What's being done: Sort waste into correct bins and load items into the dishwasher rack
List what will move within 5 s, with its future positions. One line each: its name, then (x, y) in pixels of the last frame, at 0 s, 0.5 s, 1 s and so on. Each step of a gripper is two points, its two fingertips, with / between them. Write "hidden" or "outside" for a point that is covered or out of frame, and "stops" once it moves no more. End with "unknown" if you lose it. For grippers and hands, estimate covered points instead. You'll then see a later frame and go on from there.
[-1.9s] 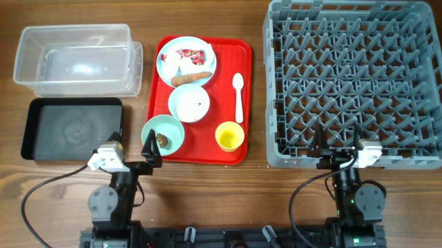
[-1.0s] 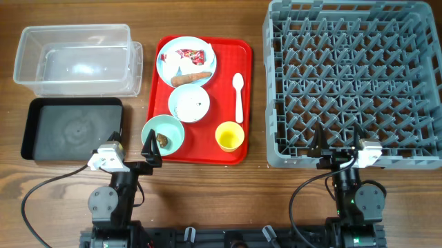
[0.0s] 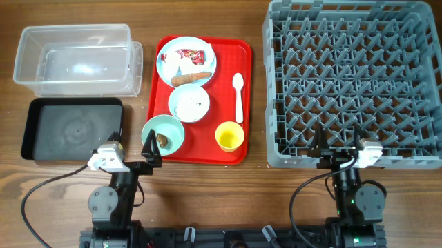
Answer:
crumpled white napkin: (186, 61) (186, 61) (186, 61) (186, 61) (186, 61) (184, 61) (151, 27) (104, 52) (88, 65) stops
red candy wrapper: (186, 56) (186, 56) (186, 56) (186, 56) hidden (191, 48) (186, 51) (184, 52) (184, 52) (184, 52) (187, 54)
robot's left gripper: (118, 132)/(151, 130) (115, 128)/(150, 127) (117, 87)/(154, 84) (171, 46)/(203, 48) (176, 61)/(205, 64) (190, 62)/(190, 62) (171, 21)/(171, 21) (80, 43)/(96, 37) (103, 29)/(137, 25) (173, 44)/(199, 53) (188, 56)/(188, 56)
robot's right gripper: (319, 124)/(355, 126) (318, 122)/(356, 118) (314, 98)/(354, 95) (300, 91)/(335, 90) (297, 94)/(329, 98) stops

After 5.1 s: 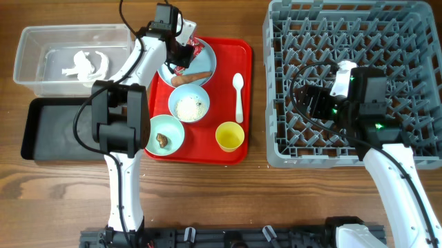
red candy wrapper: (188, 55) (109, 40) (102, 52) (96, 61) stops
carrot: (191, 79) (191, 79) (191, 79) (191, 79) (190, 78) (180, 74) (128, 67) (77, 59) (67, 61) (67, 64) (68, 66)
robot's left gripper: (187, 57)/(187, 57) (103, 25)/(103, 24) (78, 52)/(108, 41) (176, 52)/(198, 69) (182, 67)/(194, 79) (186, 72)/(192, 78) (179, 60)/(182, 61) (67, 38)/(71, 35) (69, 59)/(85, 37) (164, 70)/(189, 66) (196, 100)/(214, 102)

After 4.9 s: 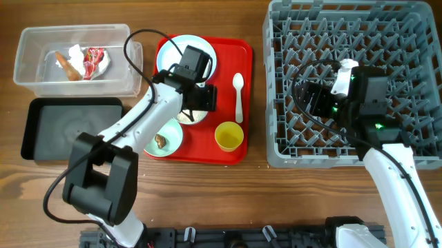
light blue bowl: (189, 105) (189, 105) (188, 104) (175, 105) (88, 128) (77, 114) (72, 114) (66, 114) (82, 105) (174, 83) (197, 109)
white rice: (190, 110) hidden hidden hidden (82, 135) (72, 128) (73, 133) stops
robot's left gripper: (196, 100)/(215, 101) (208, 109)/(215, 111) (209, 108)/(209, 108) (199, 100)/(199, 100) (101, 108)/(101, 108) (75, 98)/(75, 98) (59, 95)/(59, 95) (53, 100)/(53, 100) (71, 90)/(71, 90) (205, 74)/(205, 74) (209, 112)/(214, 114)

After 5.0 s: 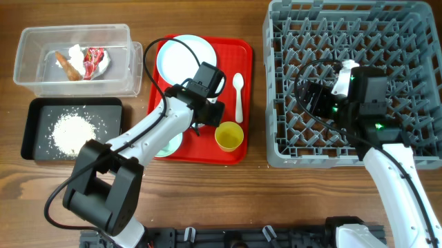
light blue bowl: (197, 109) (198, 110) (198, 111) (198, 111) (198, 111) (198, 111) (198, 111) (206, 107) stops
mint green bowl: (162, 136) (162, 136) (159, 140) (122, 115) (100, 108) (114, 96) (151, 123) (173, 135) stops
brown food scrap: hidden (160, 141) hidden hidden hidden (88, 137) (88, 137) (88, 137) (88, 137) (88, 137) hidden
yellow cup: (229, 136) (229, 136) (230, 137) (230, 137) (230, 137) (230, 137) (230, 137) (230, 137) (230, 135) (231, 126) (215, 81)
robot's left gripper: (209, 112)/(214, 114) (182, 133)/(200, 134) (181, 143)/(181, 143) (146, 104)/(146, 104) (94, 94)/(94, 94) (94, 85)/(94, 85) (179, 124)/(179, 124) (190, 134)/(200, 135) (217, 128)/(231, 133) (220, 125)/(220, 125) (205, 82)/(205, 82)
robot's right gripper: (298, 89)/(329, 96) (298, 88)/(329, 96) (298, 88)/(329, 96) (298, 88)/(329, 96) (298, 85)/(329, 93) (298, 85)/(329, 93) (298, 85)/(329, 93) (298, 85)/(329, 93) (298, 85)/(329, 93) (294, 83)/(323, 90) (241, 95)/(243, 67)

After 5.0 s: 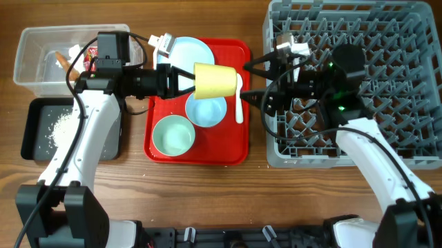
light blue bowl: (206, 107) (206, 107) (206, 107) (206, 107) (206, 107) (206, 107) (206, 107) (205, 105) (277, 49) (309, 26) (313, 23)
yellow cup: (215, 81) (227, 88) (253, 80) (307, 114) (313, 131) (309, 141) stops
robot's left gripper: (205, 82)/(205, 82) (217, 89)/(217, 89) (212, 87)/(214, 87) (172, 86)/(182, 85) (167, 89)/(178, 88) (166, 89)/(179, 88) (121, 95)/(148, 79) stops
robot's right gripper: (241, 95)/(243, 67) (227, 101)/(225, 80) (256, 75)/(261, 69) (302, 106)/(323, 112) (310, 126)/(331, 132) (303, 115)/(330, 121) (217, 103)/(232, 104) (223, 106)/(223, 106) (307, 51)/(308, 51) (364, 25)/(364, 25) (326, 21)/(326, 21)

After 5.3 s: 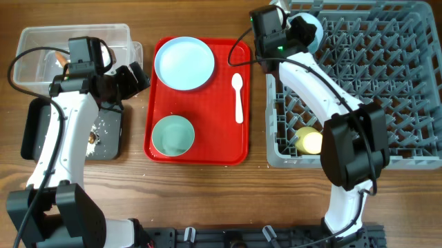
light blue bowl: (305, 32) (290, 55) (287, 59) stops
mint green bowl: (173, 135) (173, 135) (173, 135) (183, 127) (278, 91) (327, 74) (311, 81) hidden hidden (289, 99) (289, 99)
robot's right gripper: (313, 29)/(314, 28) (273, 44)/(289, 24) (191, 115)/(205, 112) (192, 130)/(193, 130) (308, 73)/(308, 73) (333, 68)/(334, 68) (321, 81)/(321, 81) (287, 106)/(303, 92) (202, 71)/(234, 54) (194, 62)/(214, 63) (209, 69)/(216, 72)

